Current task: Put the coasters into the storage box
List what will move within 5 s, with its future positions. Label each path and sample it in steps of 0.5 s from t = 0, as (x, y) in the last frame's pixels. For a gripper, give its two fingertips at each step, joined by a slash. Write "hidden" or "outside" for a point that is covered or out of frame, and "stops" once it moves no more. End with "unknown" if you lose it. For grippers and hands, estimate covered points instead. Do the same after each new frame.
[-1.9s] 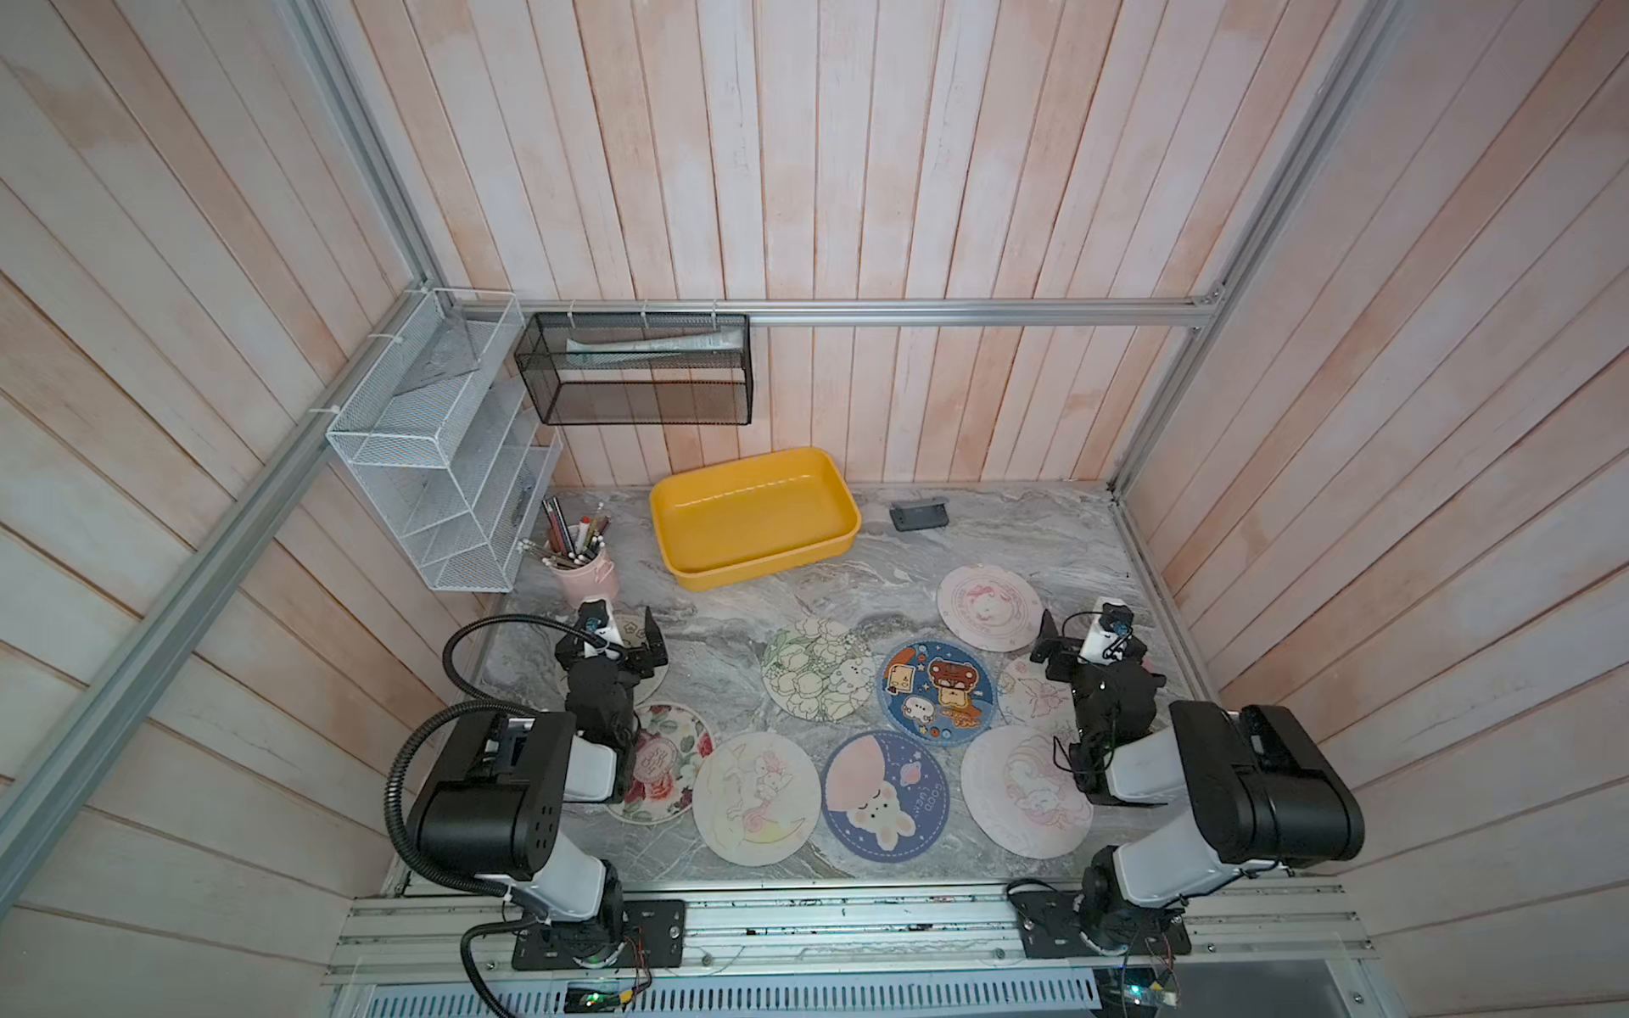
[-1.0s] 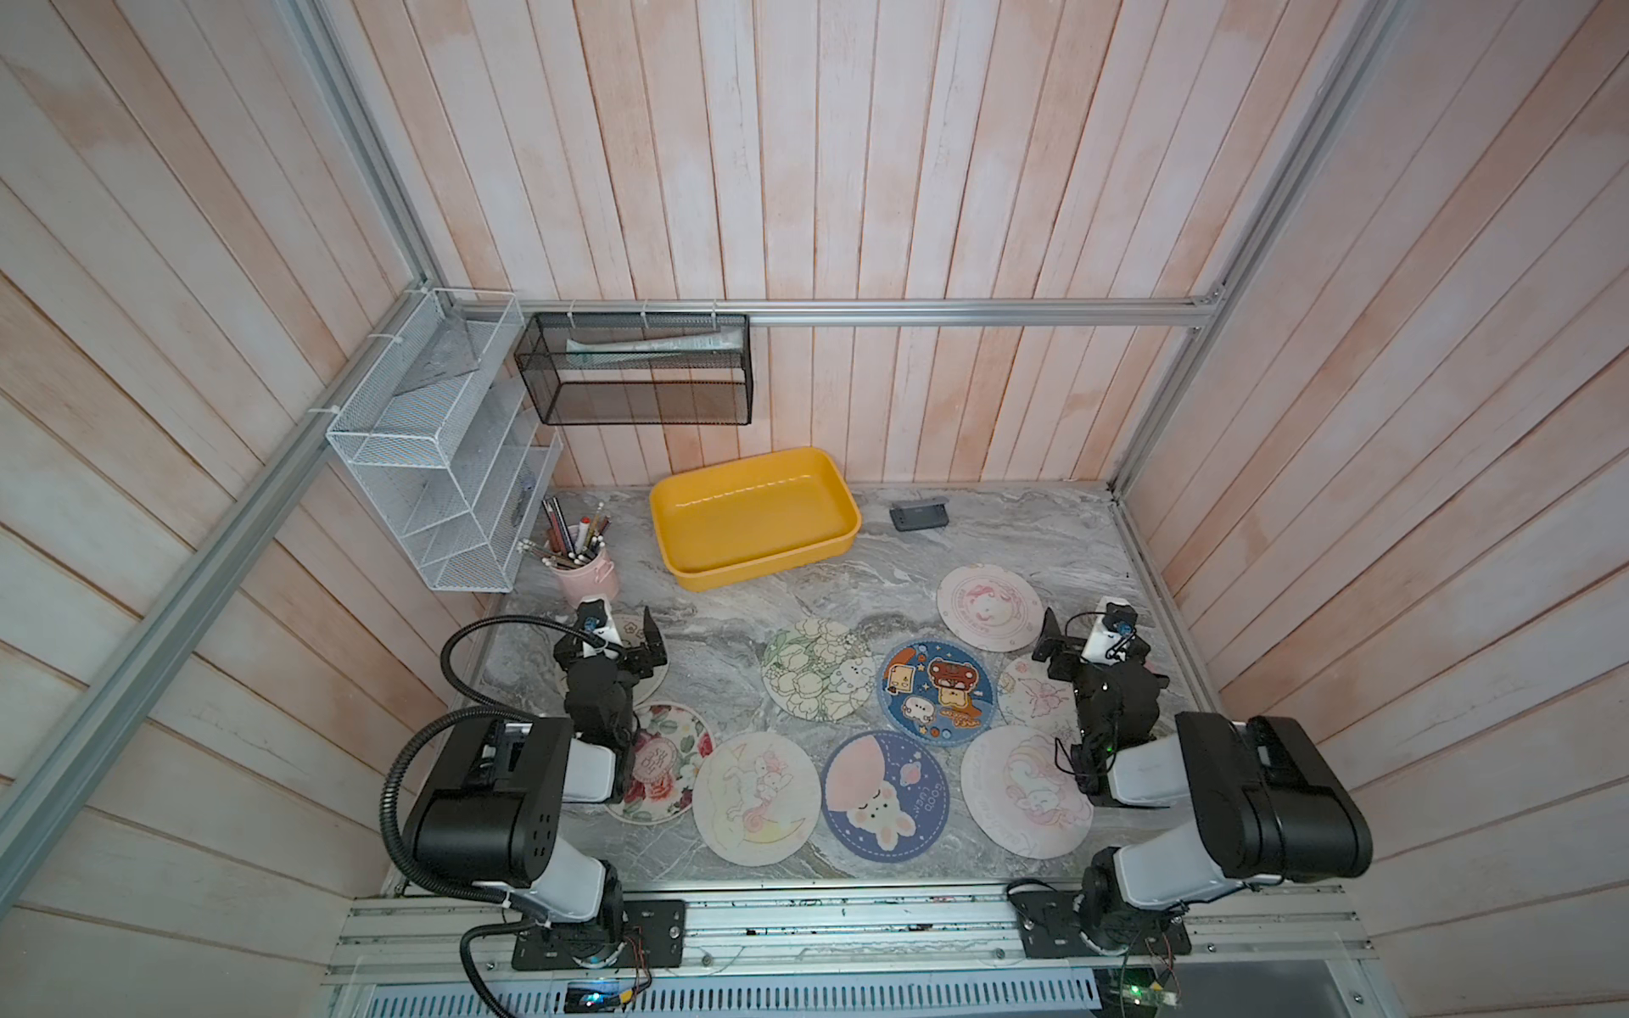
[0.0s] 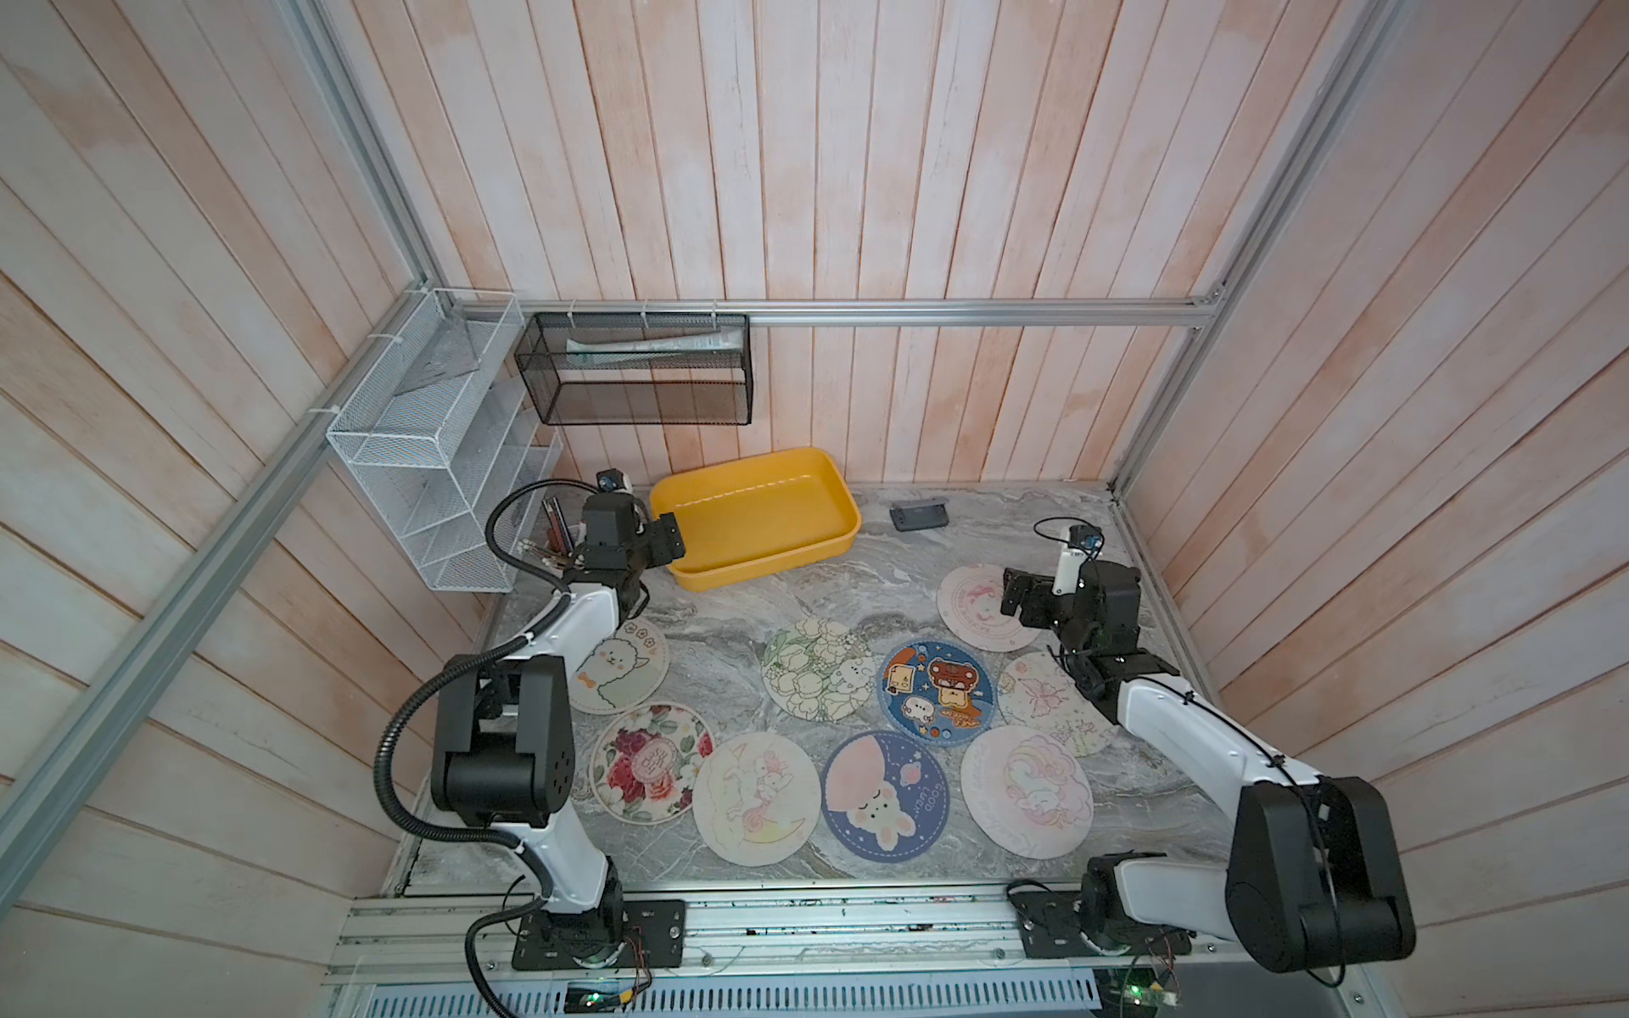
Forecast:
yellow storage box: (753, 517) (753, 517) (754, 517) (756, 517) (761, 519) (771, 531) (782, 551) stops
robot's left gripper: (622, 535)/(673, 523) (639, 540)/(679, 526) (655, 548)/(691, 537) (658, 555)/(681, 548) (668, 554)/(674, 552) (672, 563)/(676, 561) (680, 587)/(684, 586) (663, 595)/(707, 584) (706, 613)/(754, 603) (743, 670)/(785, 659) (747, 680)/(786, 668)
robot's right gripper: (1008, 572)/(1068, 579) (998, 572)/(1057, 578) (996, 571)/(1054, 578) (995, 567)/(1054, 574) (995, 567)/(1053, 574) (994, 568)/(1052, 574) (982, 571)/(1038, 576) (968, 583)/(1022, 588) (914, 643)/(961, 645) (861, 660)/(901, 660) (840, 666)/(877, 664)

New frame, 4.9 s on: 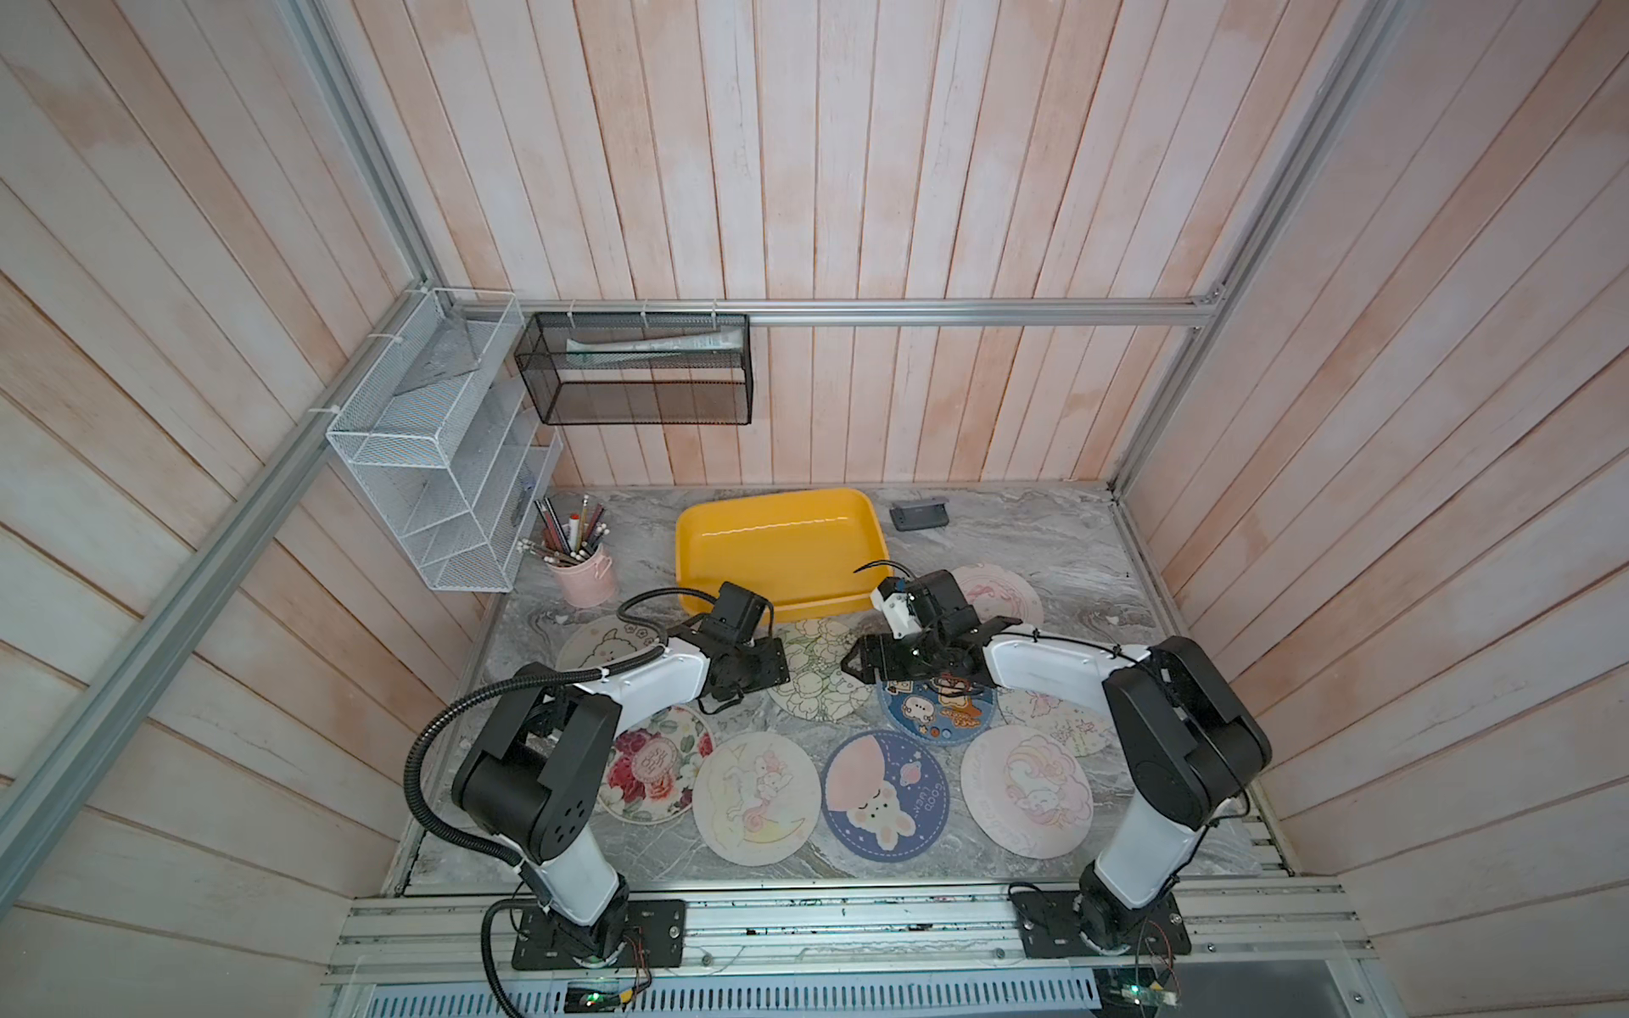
green floral coaster: (817, 669) (817, 669) (815, 671) (814, 672) (814, 672) (827, 646) (831, 566) (802, 531) (769, 548) (752, 557) (751, 557)
robot's left gripper: (746, 679)/(786, 668) (750, 681)/(789, 669) (755, 681)/(793, 669) (763, 679)/(785, 672) (774, 681)/(775, 680) (786, 656)/(788, 656) (819, 543)/(820, 543) (791, 519)/(792, 519) (733, 547)/(741, 545) (722, 551)/(767, 540) (791, 621)/(835, 622)
robot's right gripper: (842, 666)/(880, 664) (838, 672)/(875, 669) (833, 673)/(868, 671) (832, 675)/(864, 673) (831, 676)/(862, 675) (837, 681)/(871, 679) (847, 669)/(880, 669) (856, 662)/(889, 664) (869, 661)/(903, 664) (874, 667)/(909, 670) (898, 720)/(936, 727)

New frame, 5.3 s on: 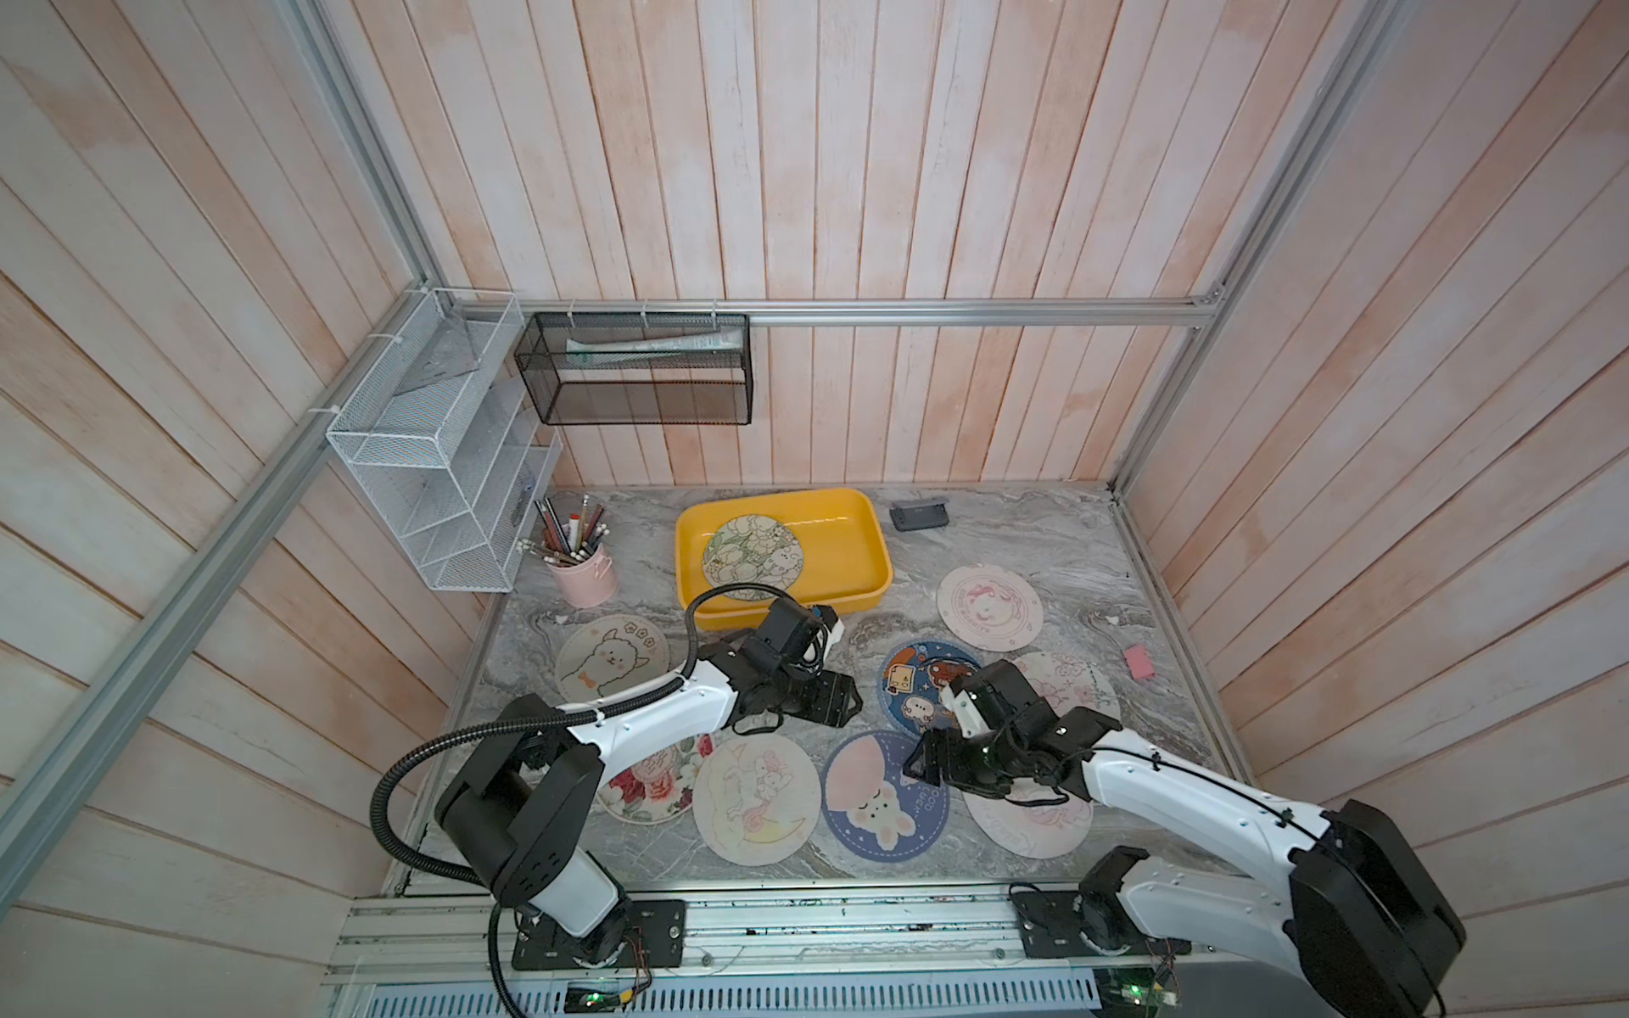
purple bunny coaster: (886, 794) (886, 794) (886, 794) (886, 794) (883, 794) (876, 756) (863, 625) (781, 524) (758, 557) (776, 562) (776, 562)
robot's left gripper: (822, 697)/(860, 706) (817, 741)/(852, 754) (830, 755)/(860, 768) (833, 757)/(859, 769) (834, 759)/(862, 772) (809, 725)/(852, 733) (763, 718)/(813, 715) (730, 738)/(786, 728) (710, 759)/(768, 744) (694, 780)/(753, 761) (693, 807)/(754, 791)
robot's right gripper: (906, 768)/(947, 779) (915, 800)/(957, 819) (910, 803)/(950, 823) (912, 802)/(943, 818) (929, 810)/(932, 812) (911, 761)/(913, 762) (864, 625)/(866, 626) (780, 527)/(782, 527) (786, 554)/(787, 555) (807, 544)/(839, 551) (822, 559)/(859, 562)

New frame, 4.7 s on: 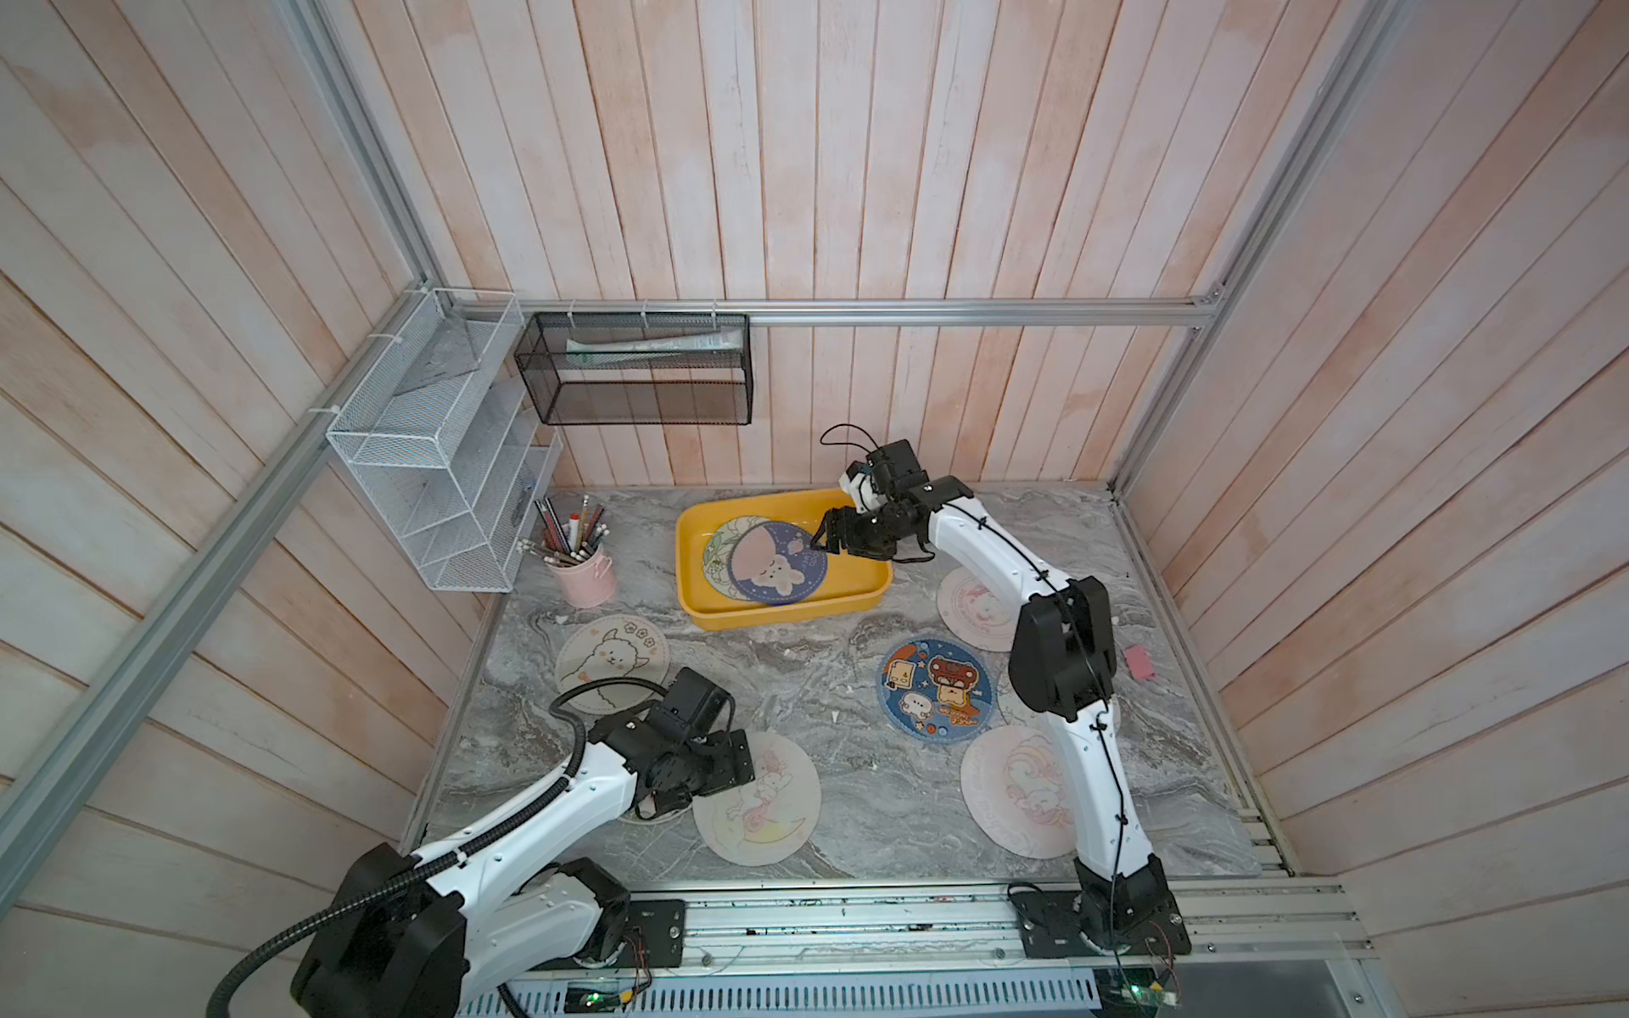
cream pastel coaster: (756, 797) (758, 797) (804, 789) (812, 787) (818, 786) (820, 786) (822, 786) (822, 781) (820, 705) (816, 593) (764, 551)
robot's left gripper: (691, 787)/(750, 767) (697, 809)/(758, 795) (743, 784)/(800, 774) (746, 786)/(801, 783) (751, 792)/(801, 790) (757, 790)/(802, 789) (758, 790)/(801, 789) (761, 789)/(803, 789) (742, 775)/(790, 767) (734, 762)/(786, 750) (734, 759)/(787, 747)
robot's right gripper: (809, 545)/(844, 551) (830, 575)/(867, 578) (847, 608)/(884, 612) (854, 690)/(891, 693) (866, 775)/(897, 778) (863, 779)/(891, 782) (862, 778)/(881, 779) (869, 779)/(872, 779) (847, 730)/(849, 730) (818, 588)/(820, 588) (758, 514)/(760, 514)

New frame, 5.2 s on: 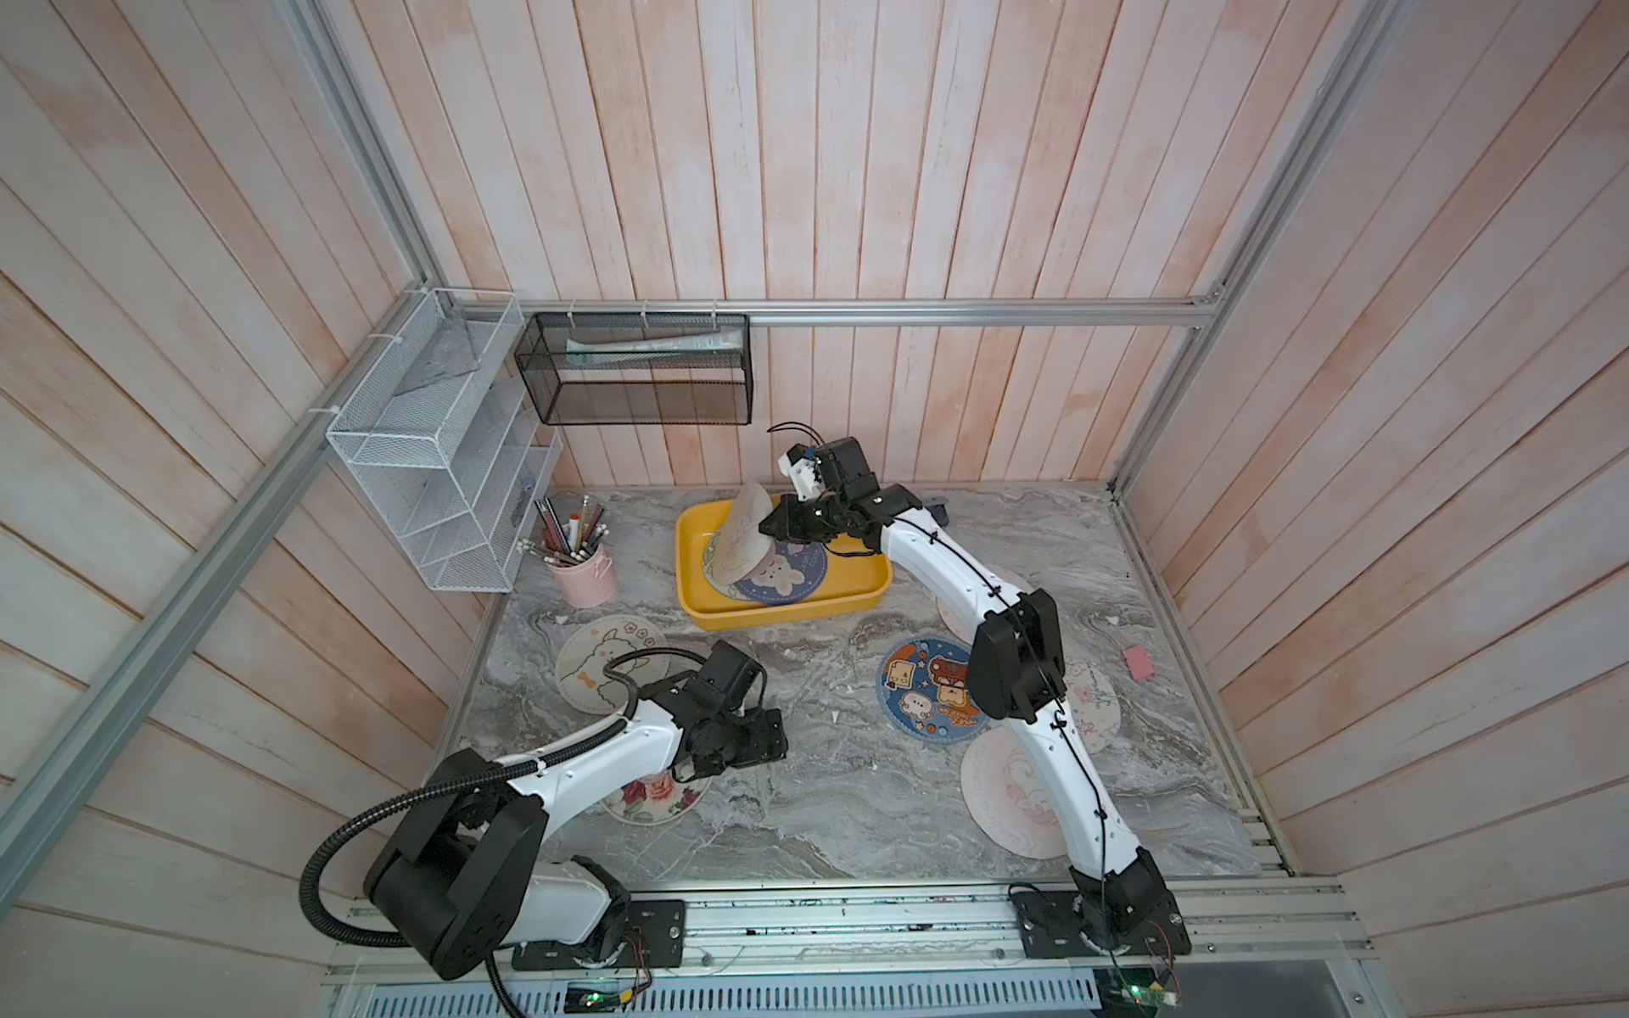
cream pastel coaster: (743, 534) (776, 560) stops
blue cartoon bear coaster: (934, 690) (934, 690) (934, 690) (934, 690) (934, 690) (934, 690) (891, 698) (861, 700) stops
robot's left gripper: (733, 759)/(786, 746) (731, 758)/(785, 745) (739, 744)/(793, 731) (750, 728)/(806, 716) (764, 712)/(818, 699) (765, 711)/(819, 699) (769, 712)/(823, 699) (774, 709)/(822, 698) (793, 709)/(825, 702) stops
robot's right gripper: (758, 526)/(760, 527) (807, 555)/(828, 561) (823, 548)/(855, 552) (903, 620)/(946, 627) (950, 667)/(998, 674) (945, 669)/(991, 675) (910, 684)/(952, 690) (887, 687)/(925, 691) (898, 687)/(926, 690) (897, 694)/(920, 697) (900, 695)/(915, 697)

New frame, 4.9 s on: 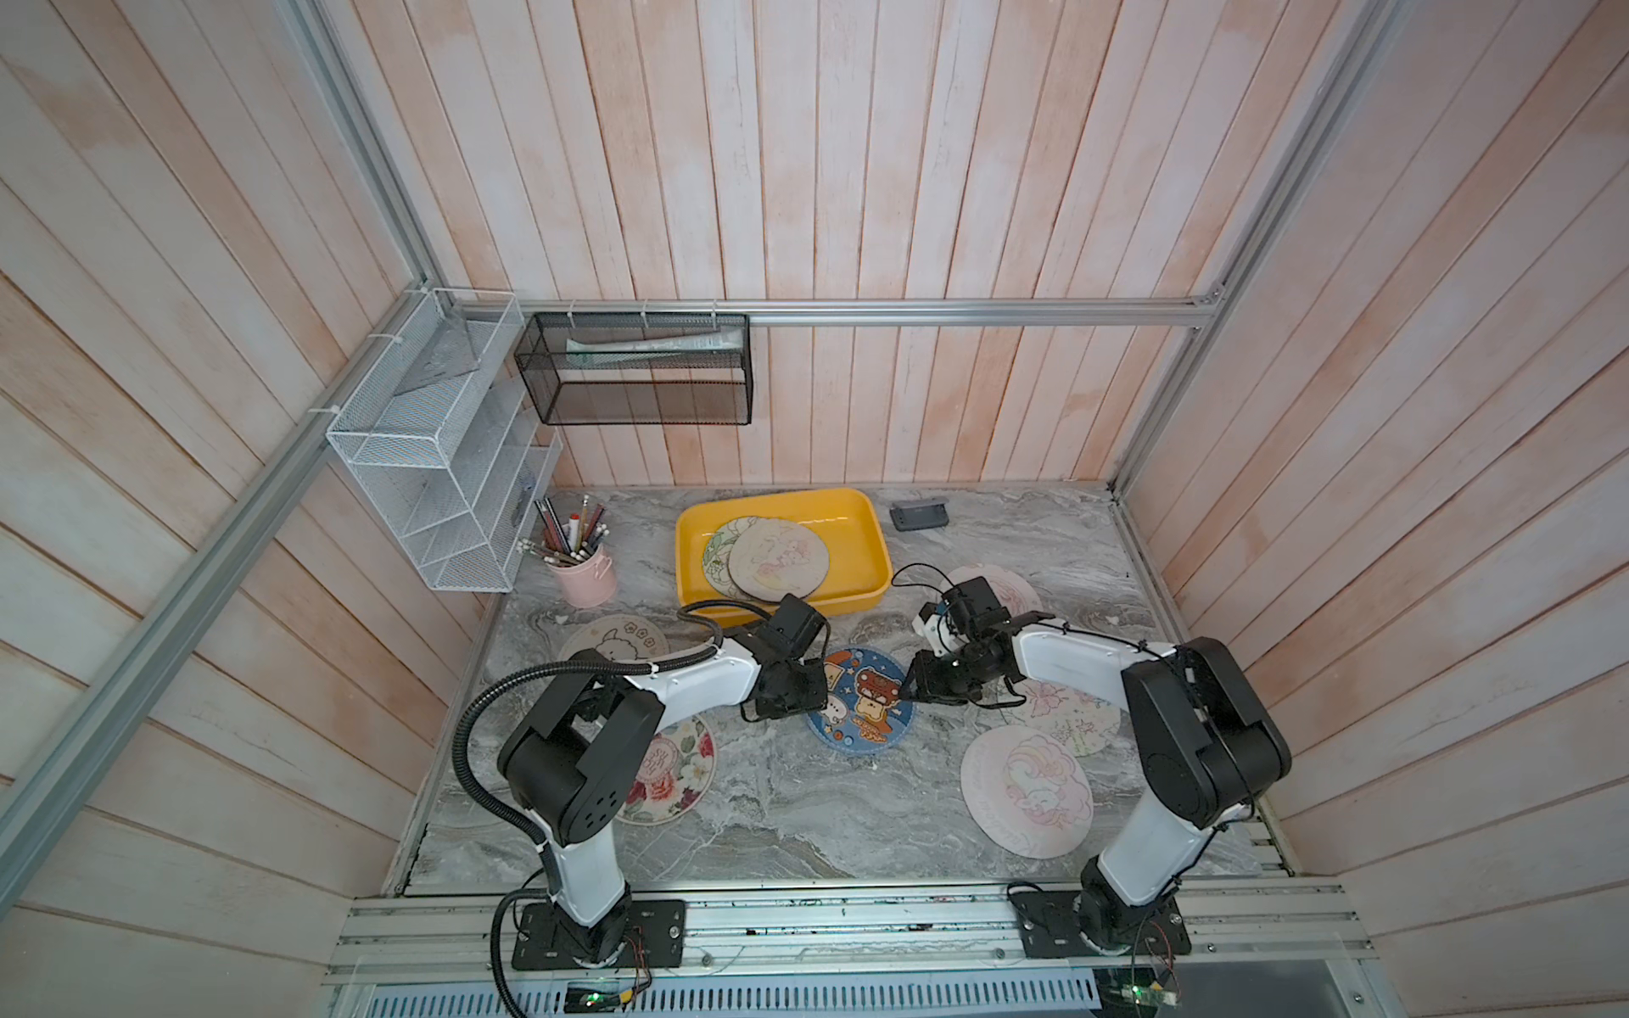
blue cartoon bear coaster: (858, 700) (858, 700) (859, 687) (860, 670) (864, 581) (825, 546) (782, 554) stops
robot's left gripper: (801, 705)/(825, 700) (804, 705)/(821, 702) (813, 704)/(816, 703) (822, 680)/(824, 680) (846, 583)/(848, 582) (817, 537)/(818, 537) (734, 546)/(750, 543) (710, 561)/(755, 554) (757, 571)/(810, 562) (773, 597)/(825, 586) (775, 600)/(826, 588)
robot's right gripper: (899, 695)/(916, 697) (900, 695)/(915, 697) (899, 695)/(913, 697) (898, 691)/(925, 696) (906, 687)/(935, 694) (910, 684)/(938, 691) (913, 682)/(941, 690) (941, 669)/(979, 683) (1014, 607)/(1060, 626) (1023, 577)/(1048, 588) (1006, 566)/(1029, 577)

